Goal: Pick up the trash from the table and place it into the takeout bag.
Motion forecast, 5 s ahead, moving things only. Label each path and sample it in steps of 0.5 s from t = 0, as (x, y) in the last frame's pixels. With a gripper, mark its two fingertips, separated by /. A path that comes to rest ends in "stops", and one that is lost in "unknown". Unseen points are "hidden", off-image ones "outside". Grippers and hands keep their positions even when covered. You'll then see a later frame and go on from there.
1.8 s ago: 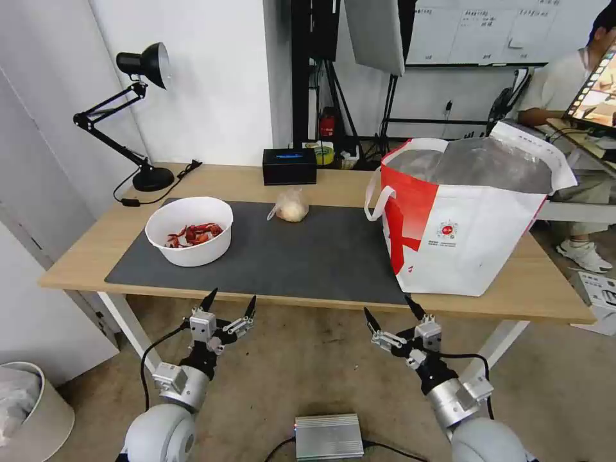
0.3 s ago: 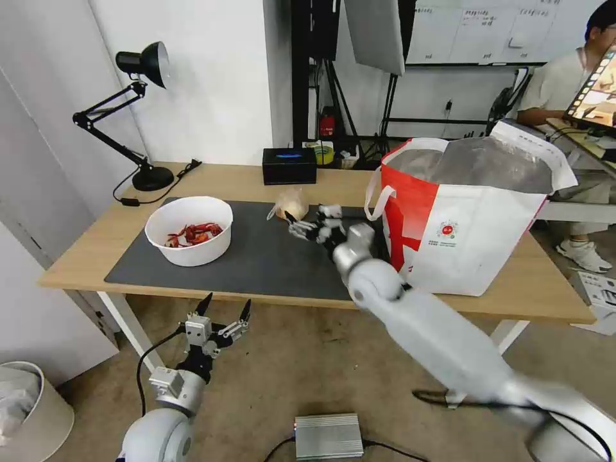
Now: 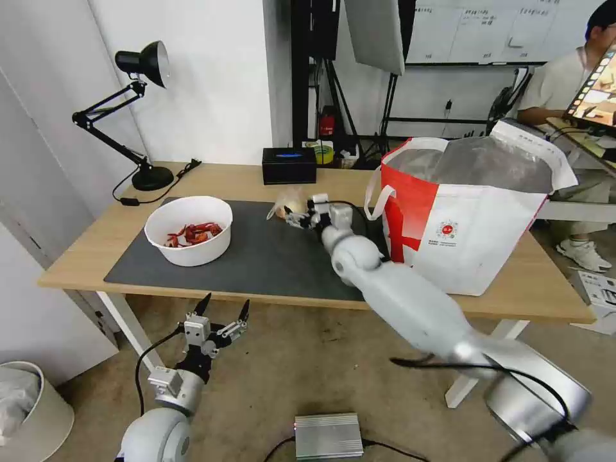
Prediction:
food scrap in clear plastic bag: (291, 205) (291, 205) (291, 205) (291, 205) (290, 205) (289, 205) (293, 202) (322, 194) (350, 186) (404, 169) (458, 152)
robot's right gripper: (315, 199)/(283, 205) (299, 186)/(268, 190) (303, 195)/(273, 200) (309, 202)/(280, 207) (305, 203)/(283, 207) (296, 210)/(289, 211) (293, 200)/(292, 200) (304, 202)/(303, 202) (356, 194)/(355, 195) (436, 142)/(435, 142) (472, 150)/(470, 150)

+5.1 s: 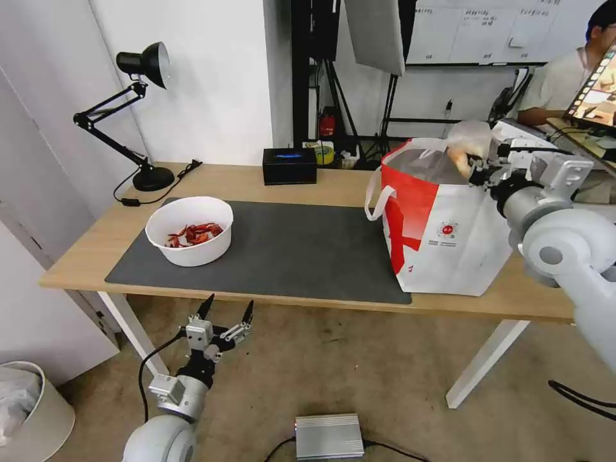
robot's left gripper: (212, 297)/(253, 303) (213, 298)/(253, 304) (213, 297)/(254, 303) (213, 296)/(253, 302) (207, 296)/(248, 302) (204, 296)/(245, 302) (203, 295)/(243, 301) (201, 295)/(241, 301) (180, 281)/(221, 283) (118, 235)/(164, 229) (132, 228)/(170, 216)
robot's right gripper: (472, 155)/(470, 155) (478, 165)/(458, 163) (491, 167)/(448, 162) (491, 135)/(442, 132) (429, 177)/(383, 186) (424, 264)/(380, 274) (426, 298)/(384, 307) stops

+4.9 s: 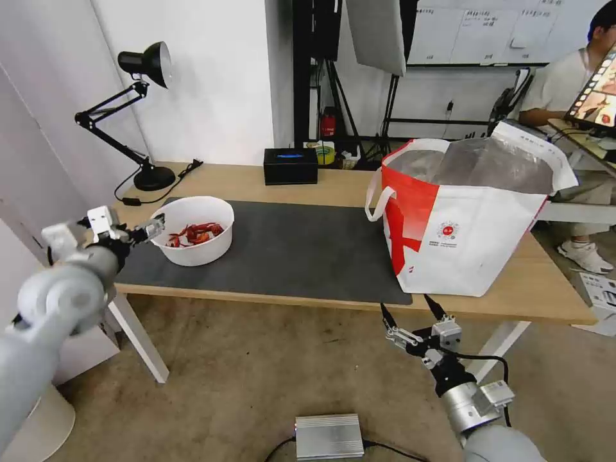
white bowl of crayfish shells: (191, 231) (191, 231) (191, 231) (191, 231) (189, 229) (190, 228) (194, 231) (208, 220) (241, 191) (290, 160) (334, 133)
robot's left gripper: (126, 226)/(165, 214) (115, 228)/(154, 216) (134, 235)/(171, 224) (139, 239)/(175, 228) (143, 240)/(173, 232) (159, 236)/(169, 233) (162, 236)/(162, 236) (167, 220)/(167, 220) (203, 181)/(203, 181) (249, 161)/(249, 161) (290, 129)/(290, 129)

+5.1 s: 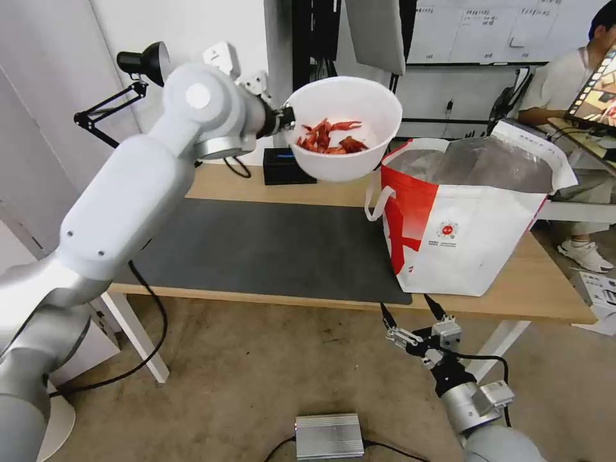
white bowl of crayfish shells: (343, 128) (377, 111) (438, 104) (428, 125) (442, 134) (449, 146) hidden hidden hidden (430, 188) (430, 188)
robot's left gripper: (293, 124)/(293, 124) (327, 107)/(327, 107) (384, 104)/(384, 104) (379, 118)/(379, 118) (394, 131)/(394, 131) (394, 141)/(395, 141) (401, 145)/(401, 145) (404, 145)/(430, 144) (398, 147)/(447, 145) (350, 128)/(398, 120) (266, 145)/(308, 138)

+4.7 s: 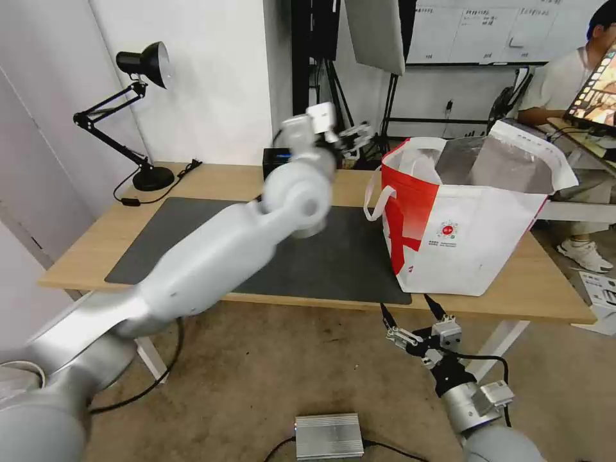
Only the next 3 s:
robot's left gripper: (320, 132)/(365, 122) (240, 158)/(281, 153) (200, 193)/(241, 194) (174, 236)/(216, 235) (164, 282)/(205, 278) (164, 292)/(205, 290) (166, 291)/(208, 291)

